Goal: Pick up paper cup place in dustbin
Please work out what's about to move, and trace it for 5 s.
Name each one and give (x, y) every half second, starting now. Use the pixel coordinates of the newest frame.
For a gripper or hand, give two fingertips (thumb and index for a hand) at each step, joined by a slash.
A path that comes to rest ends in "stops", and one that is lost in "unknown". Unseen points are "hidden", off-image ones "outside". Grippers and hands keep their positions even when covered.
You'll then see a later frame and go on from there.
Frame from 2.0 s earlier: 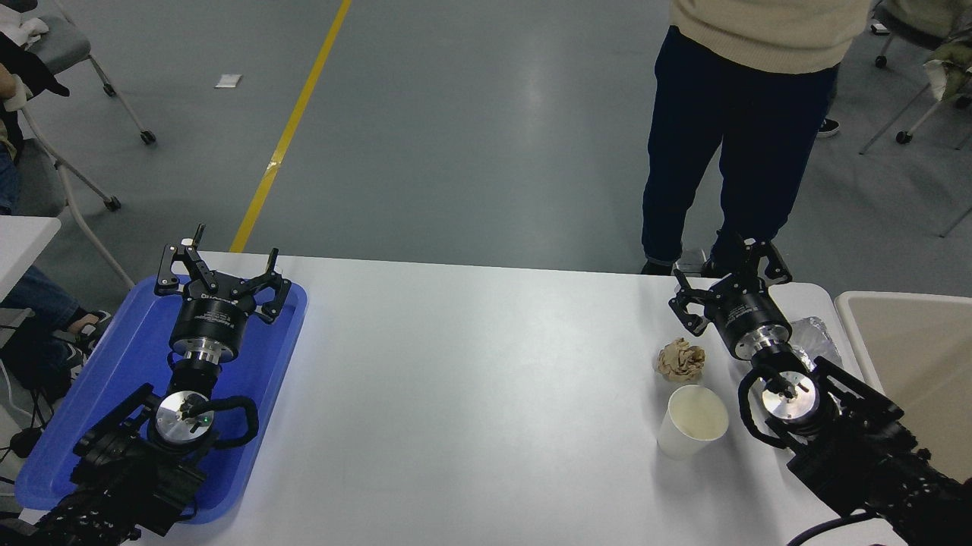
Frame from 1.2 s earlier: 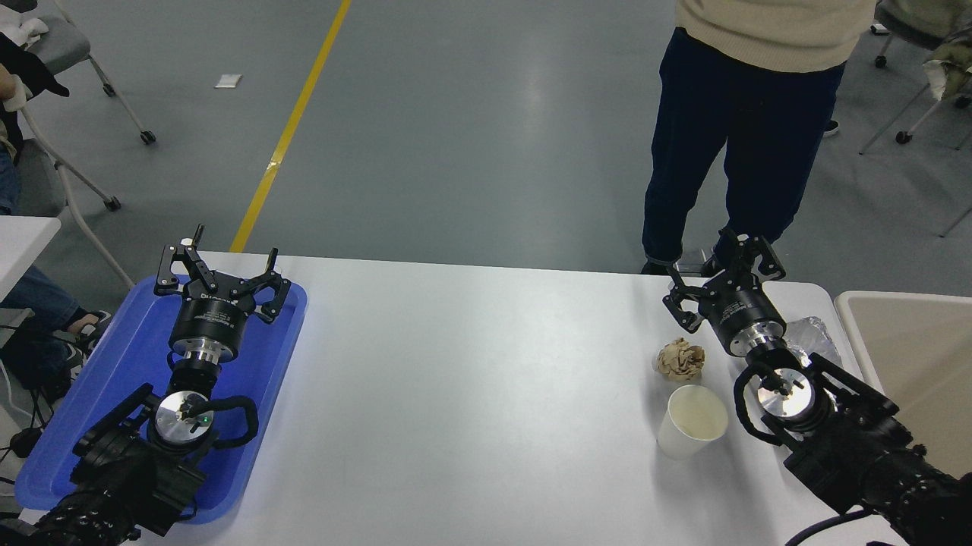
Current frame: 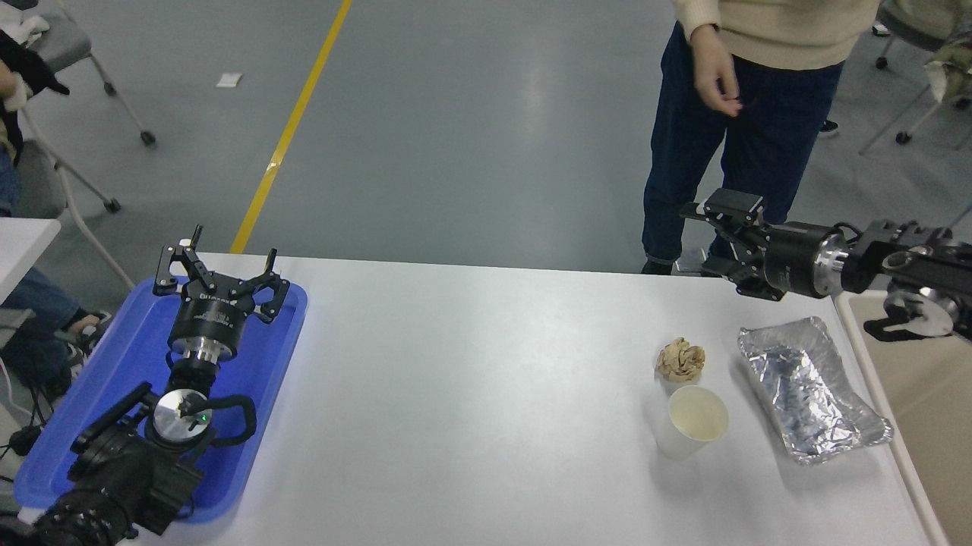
white paper cup: (693, 422) (693, 422) (693, 422) (693, 422) (693, 422) (693, 422) (693, 422) (693, 422) (695, 421) (704, 417) (730, 388)
left hand: (735, 96)/(738, 111) (654, 79)/(643, 87) (698, 60)/(694, 69) (680, 33)/(672, 42) (606, 32)/(597, 39) outside outside outside outside outside outside
right hand: outside (870, 64)/(843, 109) (849, 7)/(827, 33) (769, 39)/(776, 63) (661, 14)/(665, 30) outside outside outside outside outside outside
robot's right gripper: (682, 220)/(706, 266) (701, 301)/(757, 308) (740, 345)/(805, 327) (720, 327)/(795, 317) (720, 329)/(798, 319) (717, 348)/(789, 339) (694, 380)/(754, 367) (698, 413)/(749, 397) (718, 414)/(718, 414) (719, 410)/(719, 410) (753, 393)/(753, 393)

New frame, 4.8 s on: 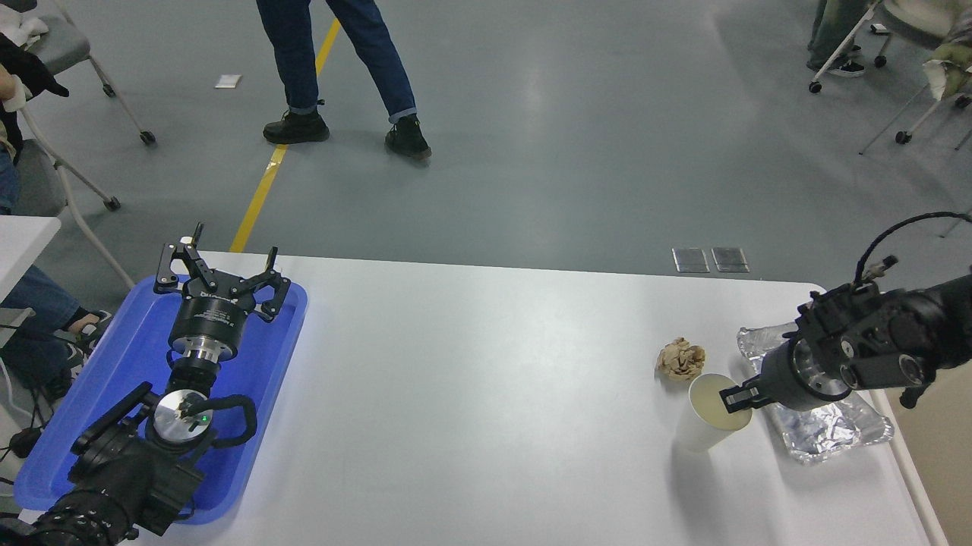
white paper cup: (712, 413) (754, 354) (788, 308) (881, 316) (960, 323) hidden hidden (958, 417) hidden hidden hidden
robot's right gripper: (737, 404)/(737, 404) (782, 354)/(782, 354) (822, 296)/(822, 296) (893, 304)/(893, 304) outside outside outside outside (967, 382)/outside (929, 293)/outside (807, 283)/(873, 286)

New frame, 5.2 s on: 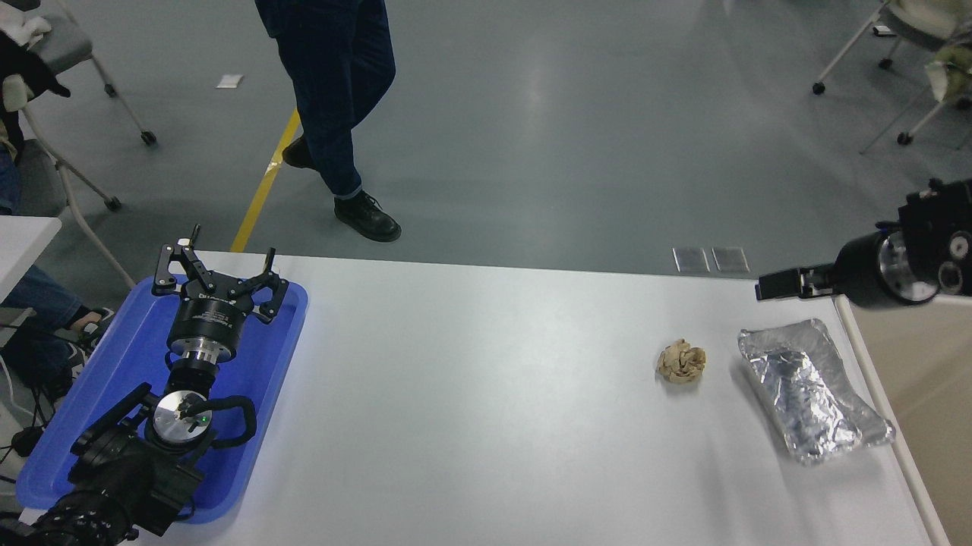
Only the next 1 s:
robot's right gripper: (760, 293)/(823, 288) (669, 310)/(737, 299) (688, 338)/(769, 330)

